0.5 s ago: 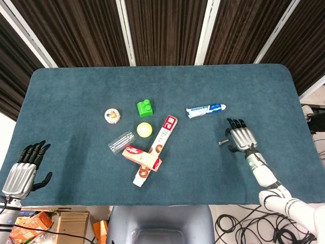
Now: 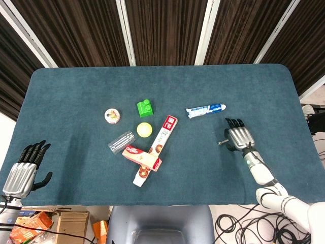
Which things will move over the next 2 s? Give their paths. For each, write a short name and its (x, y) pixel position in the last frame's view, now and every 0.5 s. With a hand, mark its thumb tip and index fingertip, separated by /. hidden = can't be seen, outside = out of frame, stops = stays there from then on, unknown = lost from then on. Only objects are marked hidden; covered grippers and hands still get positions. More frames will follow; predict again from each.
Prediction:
right robot hand: (227, 145)/(226, 139) (227, 143)/(227, 140) (226, 143)/(227, 139) (222, 142)/(222, 138) (221, 142)/(218, 133)

